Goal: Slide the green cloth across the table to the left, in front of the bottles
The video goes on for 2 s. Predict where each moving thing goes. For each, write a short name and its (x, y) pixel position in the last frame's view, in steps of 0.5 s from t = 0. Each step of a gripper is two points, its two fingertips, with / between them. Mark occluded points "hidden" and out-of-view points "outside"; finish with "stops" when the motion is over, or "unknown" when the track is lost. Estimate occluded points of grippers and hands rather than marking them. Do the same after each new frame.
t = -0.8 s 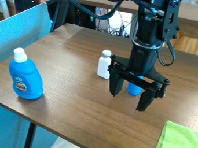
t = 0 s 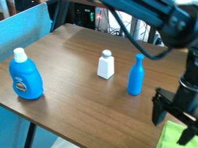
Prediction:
green cloth: (186, 146) (176, 147) (132, 145) (113, 135) (104, 125)
black robot gripper: (155, 125)/(181, 145) (155, 138)/(180, 147) (121, 142)/(143, 147) (98, 127)/(117, 141) (89, 113)/(106, 130)

